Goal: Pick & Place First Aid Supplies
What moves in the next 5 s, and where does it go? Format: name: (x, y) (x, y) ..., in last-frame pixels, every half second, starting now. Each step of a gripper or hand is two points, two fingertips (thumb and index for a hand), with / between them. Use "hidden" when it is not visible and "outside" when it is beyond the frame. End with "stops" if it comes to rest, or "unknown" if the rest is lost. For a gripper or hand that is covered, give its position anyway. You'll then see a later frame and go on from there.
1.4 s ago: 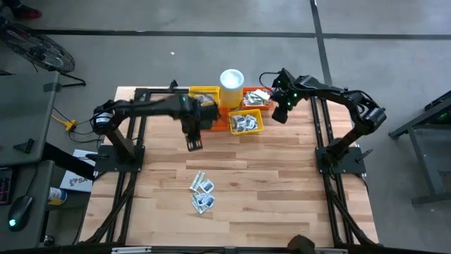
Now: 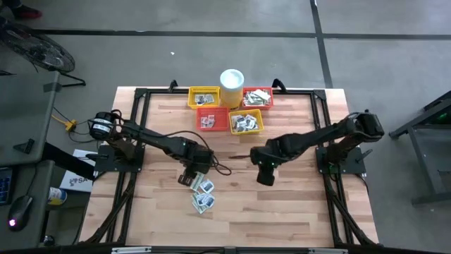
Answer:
green and white sachet strip: (197, 181) (199, 180) (201, 179) (205, 175) (216, 158) (228, 142) (238, 129) (240, 128) (241, 127) (243, 126) (253, 118)
blue and white packet: (207, 186) (208, 186) (210, 186) (212, 185) (218, 184) (224, 182) (229, 181) stops
robot's left gripper: (199, 168)/(196, 174) (202, 168)/(198, 176) (199, 173)/(198, 174) (206, 170)/(206, 170) (220, 154)/(220, 154) (222, 131)/(222, 131) (225, 123)/(225, 123) (229, 122)/(229, 122) (229, 122)/(229, 122) (230, 121)/(232, 125) (219, 110)/(223, 118)
robot's right gripper: (262, 170)/(263, 165) (260, 174)/(262, 168) (259, 172)/(261, 167) (257, 171)/(259, 166) (246, 169)/(247, 164) (236, 157)/(239, 151) (232, 140)/(237, 130) (231, 134)/(234, 124) (233, 130)/(234, 129) (235, 130)/(235, 130) (256, 124)/(256, 124)

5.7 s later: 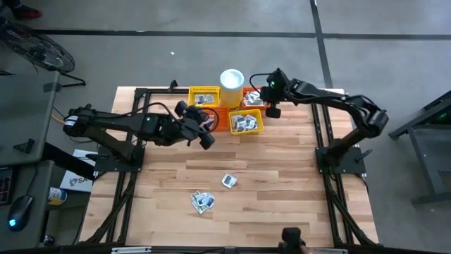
blue and white packet: (229, 181) (229, 181) (229, 181) (229, 181) (229, 181) (229, 181) (229, 181) (229, 181) (229, 181) (228, 180) (230, 170)
human hand: (300, 250)/(302, 245) (300, 247)/(303, 241) (300, 245)/(304, 237) (300, 243)/(304, 235) outside outside outside outside outside outside outside
robot's left gripper: (208, 114)/(214, 120) (207, 114)/(213, 120) (207, 114)/(212, 120) (205, 115)/(211, 121) (206, 131)/(210, 138) (203, 137)/(207, 143) (194, 135)/(198, 141) (191, 145)/(193, 150) (185, 149)/(188, 154) stops
robot's right gripper: (265, 97)/(265, 97) (263, 94)/(263, 94) (262, 95)/(263, 90) (268, 95)/(270, 90) (265, 112)/(267, 106) (256, 147)/(254, 141) (244, 175)/(239, 166) (234, 184)/(229, 175) (230, 186)/(230, 177) (231, 184)/(231, 177) (232, 181)/(233, 179)

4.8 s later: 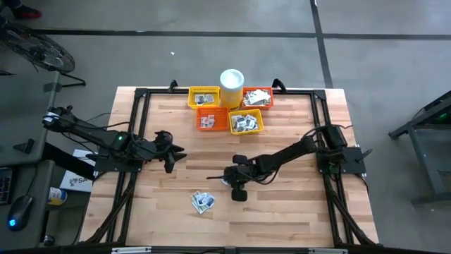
blue and white packet: (228, 180) (234, 156) (240, 131) (244, 121) (247, 119) stops
robot's left gripper: (184, 150)/(187, 155) (184, 150)/(186, 155) (184, 150)/(186, 154) (184, 149)/(187, 153) (184, 148)/(187, 152) (184, 149)/(186, 154) (183, 151)/(185, 155) (182, 157)/(184, 163) (183, 168)/(185, 174) stops
robot's right gripper: (232, 183)/(232, 179) (238, 171)/(238, 170) (247, 137)/(248, 136) (252, 118)/(253, 117) (251, 120)/(252, 118) (250, 128)/(253, 124) (249, 135)/(251, 130) (239, 157)/(240, 150) (230, 179)/(229, 171) (215, 196)/(215, 188) (207, 199)/(207, 192)

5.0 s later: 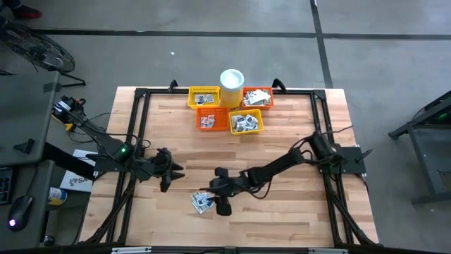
blue and white packet: (208, 200) (208, 200) (207, 199) (207, 198) (207, 198) (206, 196) (206, 190) (208, 177) (210, 160) (209, 133) (203, 103)
robot's left gripper: (183, 169)/(185, 175) (183, 170)/(185, 176) (183, 170)/(185, 176) (183, 170)/(185, 176) (183, 170)/(184, 176) (183, 170)/(184, 176) (183, 170)/(184, 176) (183, 170)/(184, 176) (184, 169)/(185, 175) (184, 160)/(187, 165) (183, 149)/(186, 153)
robot's right gripper: (207, 199)/(207, 192) (209, 199)/(209, 191) (210, 198)/(210, 194) (212, 197)/(212, 197) (209, 194)/(209, 194) (207, 192)/(207, 192) (205, 187)/(205, 187) (212, 176)/(212, 176) (211, 156)/(211, 156) (208, 134)/(208, 134) (202, 97)/(202, 97)

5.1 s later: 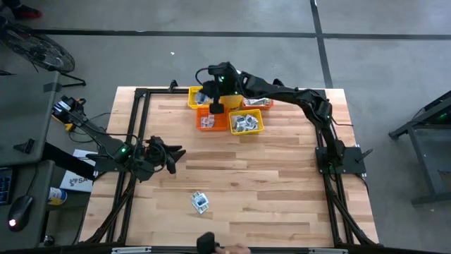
human hand: (218, 253)/(216, 248) (213, 245)/(209, 236) (210, 247)/(207, 240) (207, 250)/(205, 244) (204, 253)/(204, 248) outside outside outside outside outside outside
robot's left gripper: (182, 147)/(186, 151) (182, 145)/(185, 148) (182, 145)/(185, 148) (182, 147)/(186, 151) (183, 151)/(186, 155) (184, 153)/(187, 157) (183, 169)/(185, 174) (185, 189)/(187, 193) (195, 198)/(198, 201) stops
robot's right gripper: (200, 93)/(200, 93) (195, 92)/(195, 92) (198, 91)/(198, 91) (200, 91)/(199, 86) (190, 91)/(190, 83) (189, 107)/(188, 100) (206, 148)/(206, 140) (221, 169)/(221, 161) (227, 179)/(228, 171) (221, 195)/(222, 190) (212, 200)/(212, 200)

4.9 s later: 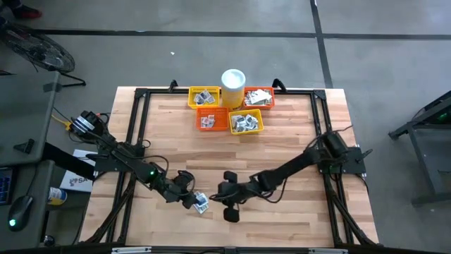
robot's right gripper: (215, 200)/(215, 200) (209, 201)/(209, 201) (208, 202)/(208, 202) (206, 201)/(206, 201) (207, 203)/(207, 203) (206, 202)/(206, 202) (206, 201)/(206, 201) (206, 201)/(206, 201) (207, 201)/(207, 201) (211, 203)/(211, 203) (226, 198)/(226, 198)

